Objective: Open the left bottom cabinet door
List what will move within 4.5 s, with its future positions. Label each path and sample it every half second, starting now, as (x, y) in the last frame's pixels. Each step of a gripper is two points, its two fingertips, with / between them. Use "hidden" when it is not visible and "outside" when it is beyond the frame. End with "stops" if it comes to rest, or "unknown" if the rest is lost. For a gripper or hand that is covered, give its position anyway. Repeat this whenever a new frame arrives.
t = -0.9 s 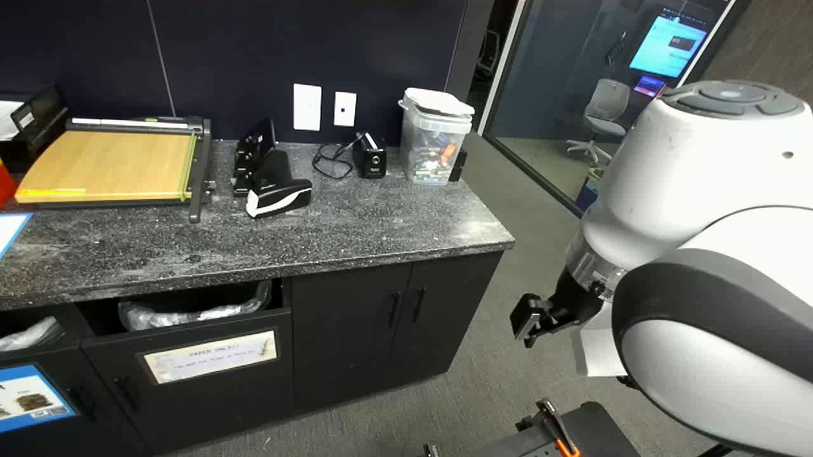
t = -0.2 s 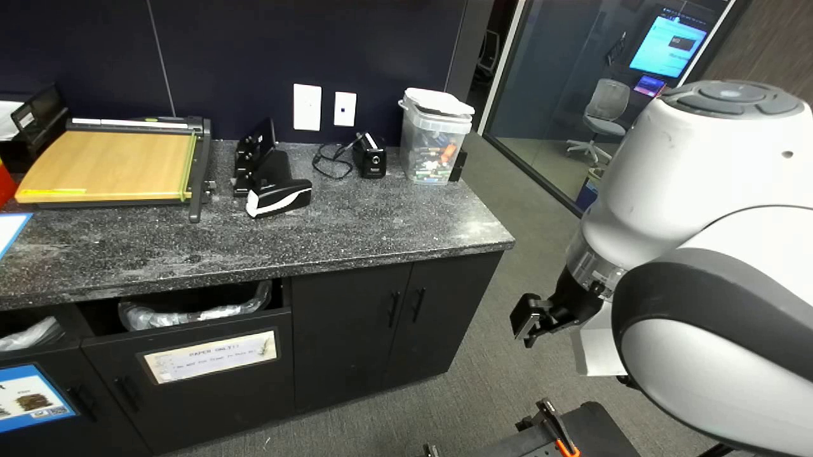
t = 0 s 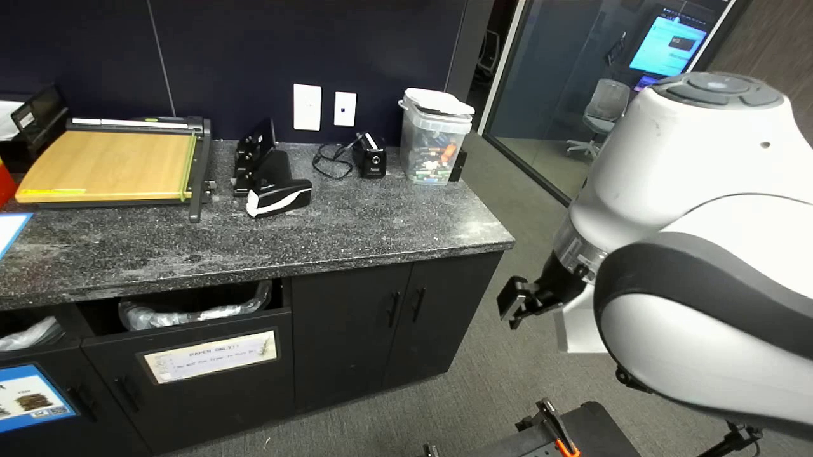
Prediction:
gripper: (576, 320)/(517, 321) (517, 291)/(471, 289) (463, 308)/(424, 308) (432, 328)/(398, 329) (413, 331)/(381, 329) (410, 313)/(381, 309) (408, 311)/(385, 308) (400, 308)/(393, 308) (400, 322)/(395, 322) (391, 350)/(385, 351)

